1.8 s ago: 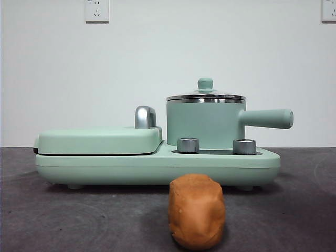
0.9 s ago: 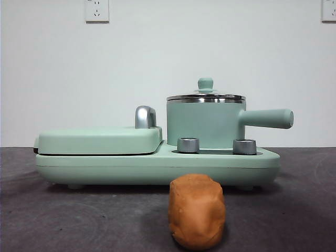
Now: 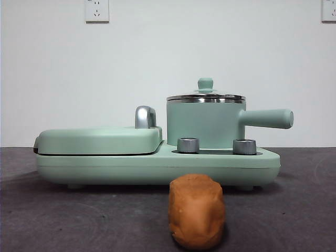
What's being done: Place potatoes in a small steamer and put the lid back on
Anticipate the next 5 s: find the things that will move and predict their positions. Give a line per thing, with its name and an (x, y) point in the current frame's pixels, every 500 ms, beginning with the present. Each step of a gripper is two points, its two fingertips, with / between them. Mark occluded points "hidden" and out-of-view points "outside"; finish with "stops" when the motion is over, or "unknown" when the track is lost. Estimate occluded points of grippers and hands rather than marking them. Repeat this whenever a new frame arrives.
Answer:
glass lid with green knob: (206, 93) (206, 93) (206, 93) (206, 93) (206, 93) (206, 93) (206, 93) (206, 93) (197, 72) (161, 51) (131, 38)
left gripper: outside (55, 9)/(69, 0) (98, 12)/(118, 0) (152, 43)/(181, 8) (176, 66)/(207, 49) (193, 82)/(222, 75) (196, 88)/(222, 84) (198, 89)/(216, 87) (189, 65)/(204, 63) (153, 41)/(168, 40) (124, 27)/(139, 27)

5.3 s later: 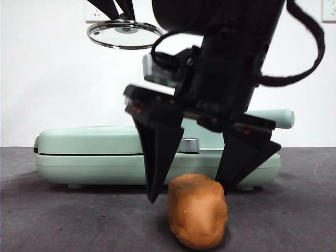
glass lid with green knob: (125, 33) (123, 33) (117, 35) (117, 35) (117, 35) (124, 35) (157, 31) (188, 45) (194, 70) (207, 67) (206, 74)
orange-brown potato: (198, 211) (202, 170) (211, 55) (213, 107) hidden hidden hidden hidden hidden hidden hidden
left gripper: (118, 22)/(133, 22) (115, 22)/(131, 22) (110, 23)/(125, 23) (110, 23)/(125, 23) (111, 22)/(126, 23) (116, 20)/(133, 20) (146, 15)/(163, 14) (178, 32)/(195, 30) (185, 57)/(202, 57) (198, 56)/(215, 56) (196, 65)/(213, 62)
right gripper: (152, 203)/(218, 197) (176, 176)/(219, 164) (195, 59)/(224, 56) (198, 103)/(224, 103) (203, 68)/(239, 75) (252, 0)/(286, 2) outside outside outside outside outside

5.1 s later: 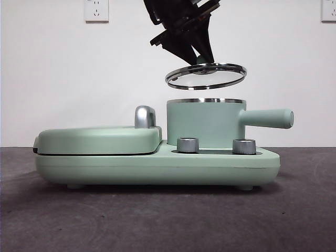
glass lid with green knob: (206, 75) (199, 83) (206, 92) stops
left gripper: (196, 66)/(213, 64) (191, 75)/(206, 73) (199, 86)/(212, 83) (199, 90)/(214, 87) (187, 77)/(210, 71) (152, 3)/(176, 0) outside outside outside outside outside

